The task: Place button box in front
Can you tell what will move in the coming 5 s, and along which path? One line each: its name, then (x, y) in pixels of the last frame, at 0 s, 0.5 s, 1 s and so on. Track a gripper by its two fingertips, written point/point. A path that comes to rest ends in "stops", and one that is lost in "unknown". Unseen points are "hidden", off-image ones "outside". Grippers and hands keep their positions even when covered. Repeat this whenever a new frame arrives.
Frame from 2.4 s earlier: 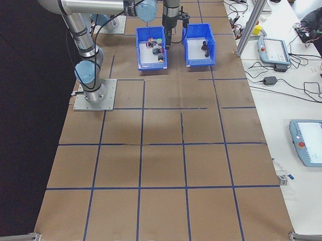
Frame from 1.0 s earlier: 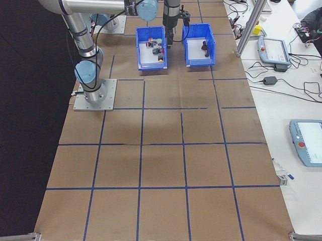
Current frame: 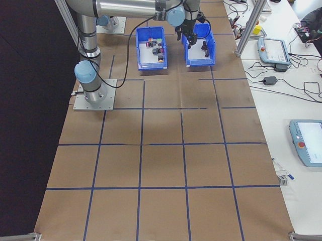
blue bin with colorful buttons: (151, 48) (151, 48) (151, 48) (151, 48) (151, 48) (151, 48) (151, 48) (151, 48) (153, 46) (155, 42) (166, 33)
blue bin with black parts: (199, 45) (199, 45) (199, 45) (199, 45) (199, 45) (200, 44) (201, 44) (203, 43) (211, 53) (221, 65) (223, 78)
robot's left gripper: outside outside/(163, 2) (144, 2)/(154, 7) (136, 13)/(148, 16) (133, 27)/(145, 28) (132, 35)/(144, 35) (132, 40)/(143, 40) (135, 43)/(141, 43) (140, 44)/(140, 44) (142, 40)/(142, 40) (153, 31)/(153, 31)
robot's right gripper: (179, 40)/(188, 48) (181, 33)/(194, 37) (178, 30)/(191, 30) (179, 27)/(192, 26) (181, 32)/(192, 32) (184, 41)/(190, 41) (186, 40)/(187, 40) (188, 38)/(189, 38) (197, 45)/(198, 44) (205, 59)/(206, 59) (206, 70)/(207, 70)

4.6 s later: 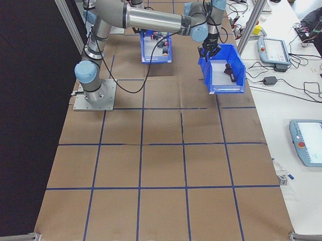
blue bin with colorful buttons: (156, 42) (169, 32) (183, 37) (197, 41) (203, 44) (202, 44) (201, 46) stops
blue bin with black parts: (223, 68) (222, 79) (210, 80) (197, 81) (190, 82) (186, 82) (183, 82) (182, 82) (176, 78) (170, 75) (164, 67)
robot's left gripper: (143, 38)/(143, 38) (157, 28)/(157, 28) (176, 29)/(176, 29) (187, 39)/(187, 39) (190, 44)/(190, 44) (189, 44)/(189, 44) (184, 44)/(190, 44) (181, 42)/(190, 41) (177, 30)/(189, 29) (167, 6)/(179, 8) outside
robot's right gripper: (206, 62)/(207, 62) (204, 71)/(205, 72) (188, 73)/(189, 73) (176, 72)/(177, 72) (174, 73)/(175, 73) (169, 73)/(171, 73) (166, 74)/(167, 74) (165, 73)/(167, 73) (162, 72)/(163, 72) (154, 67)/(156, 67) (150, 61)/(151, 61)

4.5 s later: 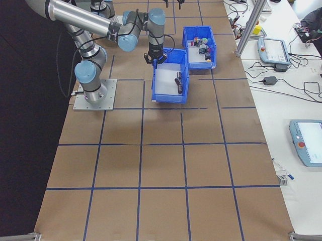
blue bin with black parts: (171, 75) (164, 68) (158, 61) (154, 57) (152, 54) stops
robot's left gripper: (168, 8)/(180, 10) outside outside outside stops
robot's right gripper: (155, 68)/(156, 68) (150, 62)/(152, 62) (145, 54)/(146, 54) (139, 50)/(140, 49) (137, 49)/(138, 49) (137, 49)/(139, 49) (132, 48)/(144, 48) (134, 46)/(147, 45) (144, 42)/(157, 41) (162, 44)/(174, 46) (175, 41)/(184, 47)

